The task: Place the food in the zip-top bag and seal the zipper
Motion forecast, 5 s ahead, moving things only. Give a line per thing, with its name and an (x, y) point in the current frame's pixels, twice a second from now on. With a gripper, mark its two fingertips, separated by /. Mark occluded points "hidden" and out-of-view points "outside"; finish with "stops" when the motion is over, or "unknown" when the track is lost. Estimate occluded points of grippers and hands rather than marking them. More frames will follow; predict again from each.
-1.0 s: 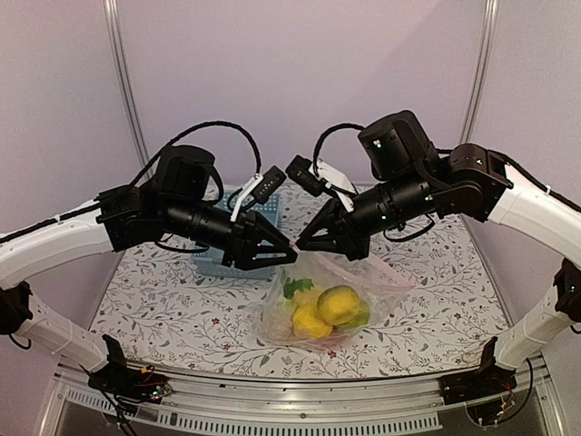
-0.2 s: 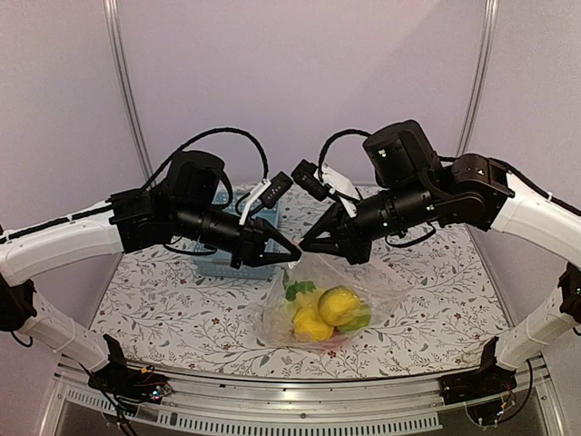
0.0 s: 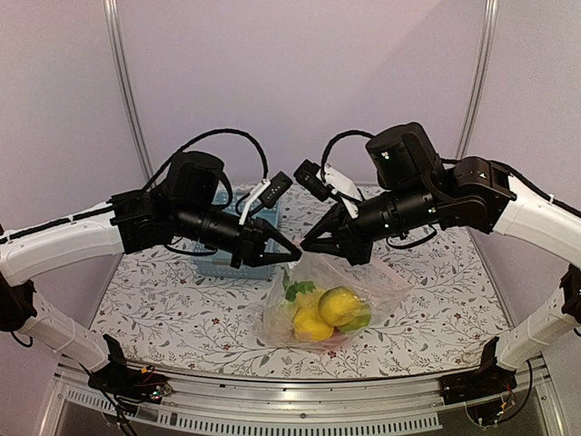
clear zip-top bag of toy food: (325, 302) (327, 303) (328, 304) (328, 304) (328, 304) (328, 304) (326, 301) (318, 296) (303, 289) (291, 282) (287, 278)
yellow toy lemon: (312, 324) (314, 327) (315, 328) (315, 329) (315, 329) (314, 328) (311, 326) (302, 322) (287, 313) (277, 305) (274, 300)
round yellow toy fruit: (340, 307) (342, 310) (344, 312) (344, 312) (344, 312) (343, 311) (338, 306) (325, 293) (308, 283) (295, 274) (290, 268)
green toy apple: (353, 315) (355, 317) (356, 319) (356, 319) (356, 319) (356, 318) (354, 317) (345, 316) (330, 311) (319, 300) (315, 290)
red spotted toy mushroom: (330, 333) (331, 334) (331, 334) (331, 334) (331, 334) (331, 334) (329, 334) (324, 334) (312, 332) (305, 325) (303, 320)
robot's left gripper: (299, 254)/(299, 254) (290, 239)/(294, 251) (297, 243)/(298, 251) (304, 249)/(304, 253) (305, 252)/(305, 252) (302, 249)/(302, 249) (293, 244)/(293, 244) (275, 233)/(275, 233) (257, 222)/(257, 222) (239, 215)/(239, 215) (233, 212)/(233, 212)
robot's right gripper: (304, 246)/(305, 244) (310, 252)/(311, 250) (310, 253)/(311, 251) (309, 254)/(310, 252) (311, 254)/(311, 252) (311, 254)/(312, 252) (315, 256)/(316, 254) (321, 259)/(322, 257) (332, 266)/(333, 264) (342, 267)/(343, 266) (347, 268)/(349, 266)

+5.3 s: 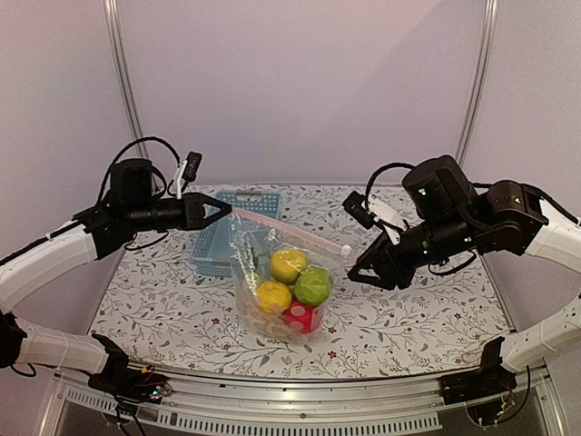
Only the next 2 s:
clear zip-top bag of toy food: (287, 276) (332, 285) (346, 281) stops
yellow toy lemon: (273, 297) (324, 286) (329, 274) (325, 270) (325, 270)
round yellow toy fruit: (288, 265) (340, 273) (352, 272) stops
green toy apple: (313, 285) (361, 295) (375, 291) stops
red spotted toy mushroom: (301, 317) (339, 308) (349, 298) stops
robot's left gripper: (227, 209)/(230, 209) (209, 200)/(230, 198) (162, 202)/(186, 191) (120, 208)/(148, 195) (129, 223)/(157, 217)
robot's right gripper: (349, 277)/(357, 265) (349, 263)/(378, 238) (386, 227)/(419, 226) (442, 215)/(470, 227) (454, 226)/(484, 236)

